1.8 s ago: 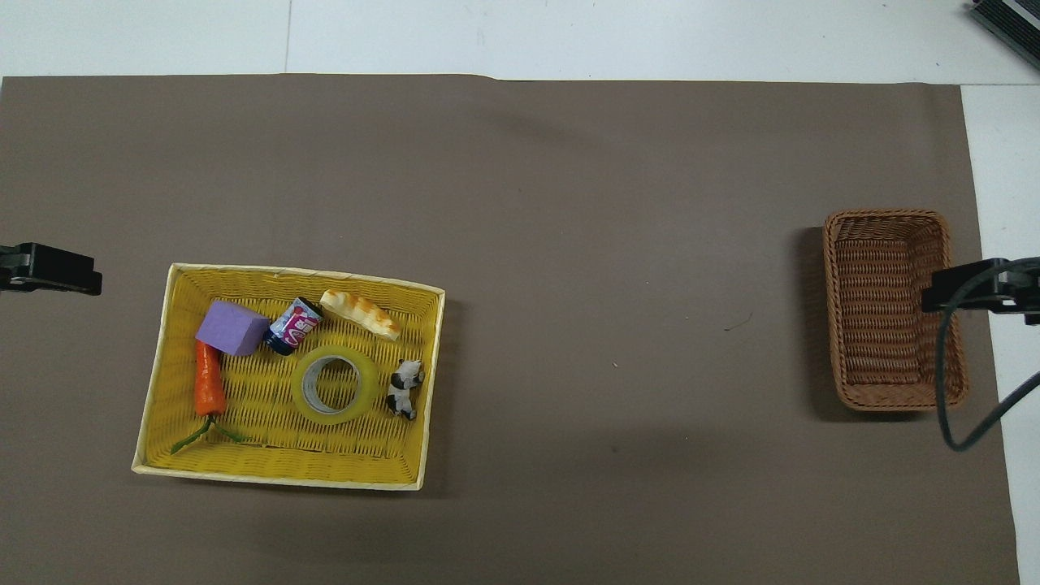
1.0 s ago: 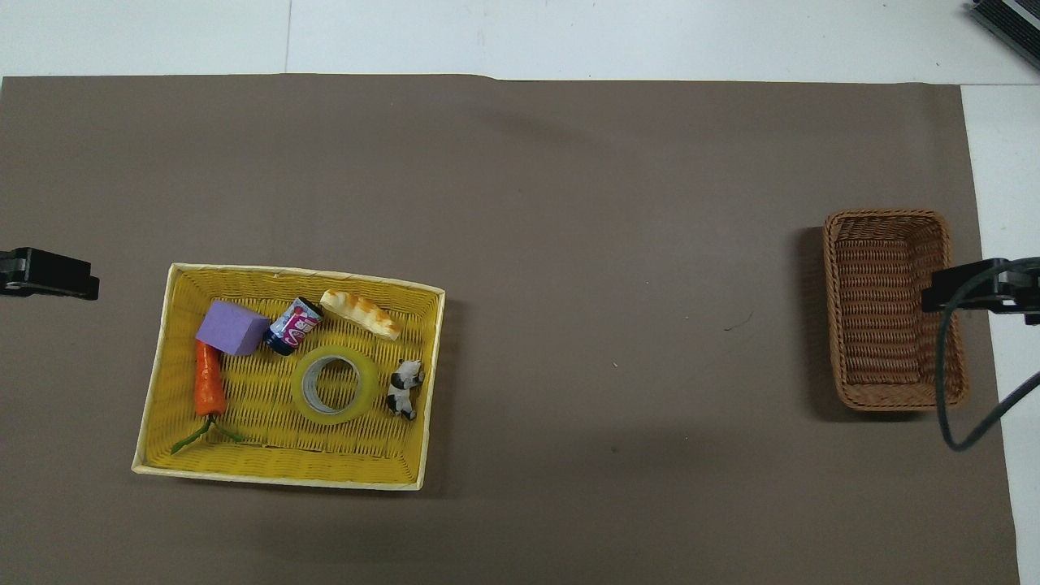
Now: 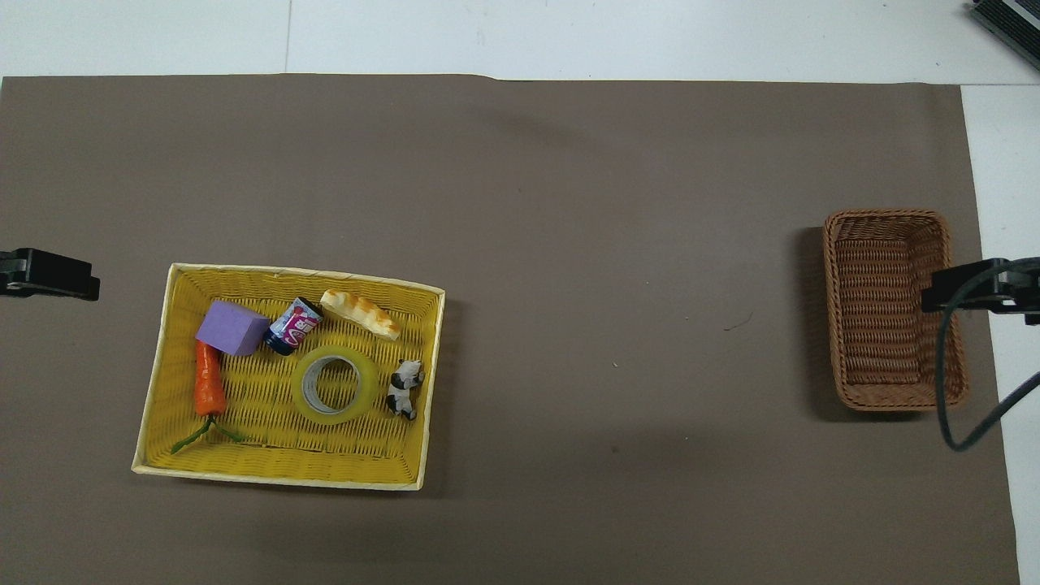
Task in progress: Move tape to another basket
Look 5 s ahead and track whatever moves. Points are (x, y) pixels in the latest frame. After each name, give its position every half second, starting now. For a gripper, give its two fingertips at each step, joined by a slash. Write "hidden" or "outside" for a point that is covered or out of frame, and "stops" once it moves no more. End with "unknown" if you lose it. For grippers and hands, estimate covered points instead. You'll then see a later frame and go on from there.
yellow tape roll: (335, 385) (335, 385) (335, 385) (335, 385) (335, 385) (335, 385) (334, 385) (327, 371) (317, 348) (302, 314) (283, 291)
robot's left gripper: (85, 287)/outside (91, 290)/outside (132, 311)/(46, 313) (171, 326)/(93, 329) (246, 342)/(176, 351) (310, 367)/(250, 380) (314, 385)/(284, 391) (303, 392)/(290, 395) (288, 345)/(273, 348) (272, 299)/(255, 302) (250, 283)/(230, 285)

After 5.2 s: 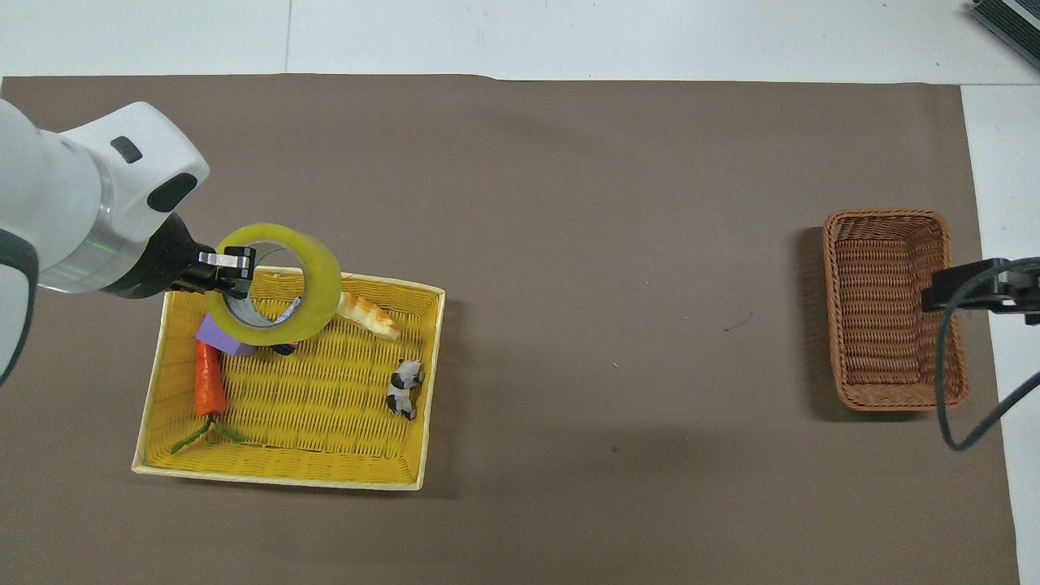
yellow tape roll: (273, 284) (263, 309) (268, 309) (282, 310) (378, 315) (459, 329) (492, 339) stops
robot's left gripper: (237, 287)/(217, 286) (228, 305)/(208, 303) (232, 306)/(212, 304) (245, 310)/(226, 308) (313, 307)/(294, 307) (452, 335)/(433, 335) (458, 337)/(439, 338) stops
robot's right gripper: (1028, 312)/(931, 300) (1028, 312)/(931, 300) (1028, 312)/(931, 300) (1028, 312)/(931, 300) (1028, 312)/(931, 300) (1028, 312)/(931, 300) (1028, 312)/(931, 300) (1018, 311)/(921, 302) (840, 298)/(762, 298) (685, 293)/(620, 287) (600, 294)/(537, 283)

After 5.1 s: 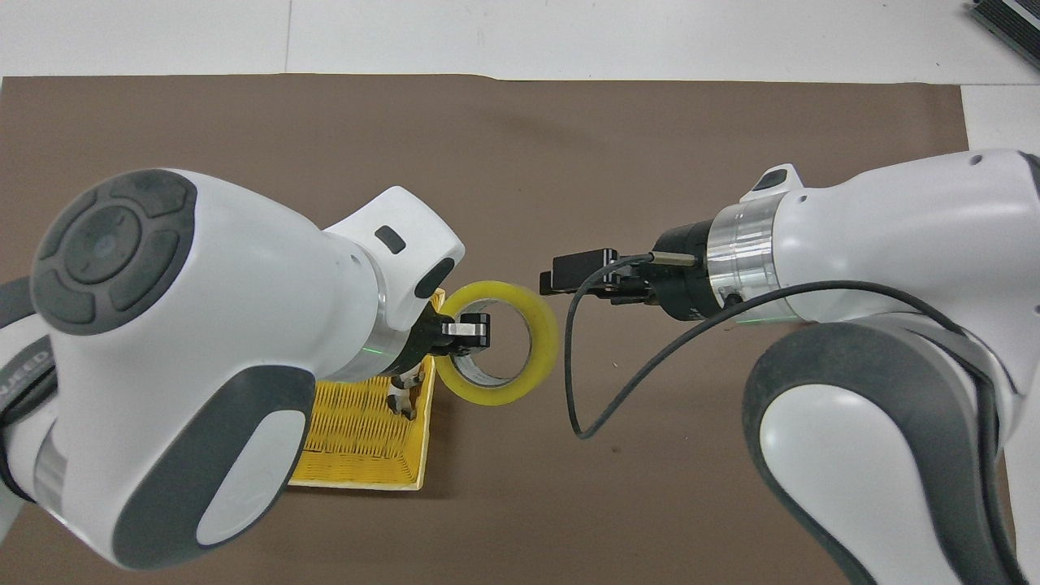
yellow tape roll: (496, 343) (499, 346) (499, 346) (507, 342) (512, 324) (576, 295) (726, 281) (868, 287) (911, 302) (910, 307) (894, 323)
robot's left gripper: (461, 342)/(442, 343) (461, 344)/(443, 344) (462, 343)/(443, 344) (471, 341)/(452, 343) (487, 323)/(435, 329) (453, 297)/(369, 315) (354, 272)/(269, 288) (162, 263)/(74, 265) (104, 282)/(7, 272) (93, 283)/outside (96, 284)/outside
robot's right gripper: (597, 294)/(535, 282) (571, 308)/(506, 301) (573, 311)/(509, 313) (562, 316)/(519, 315) (565, 314)/(527, 308) (623, 291)/(589, 283) (792, 272)/(762, 265) (928, 283)/(897, 278) (967, 297)/(943, 295) (938, 304)/(915, 303) (933, 314)/(912, 313)

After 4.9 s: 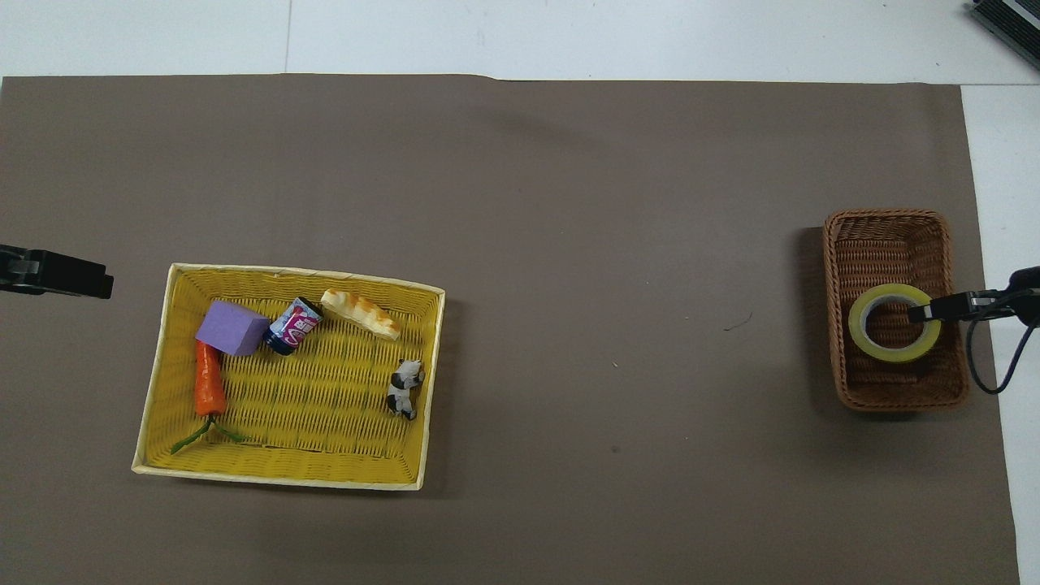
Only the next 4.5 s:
robot's right gripper: (933, 314)/(913, 314) (933, 312)/(909, 312) (962, 270)/(921, 271) (990, 223)/(926, 225) (948, 246)/(868, 236) (968, 284)/(876, 263) outside/(965, 314) (1028, 327)/(931, 307) (1031, 320)/(934, 302) (1031, 320)/(935, 314)

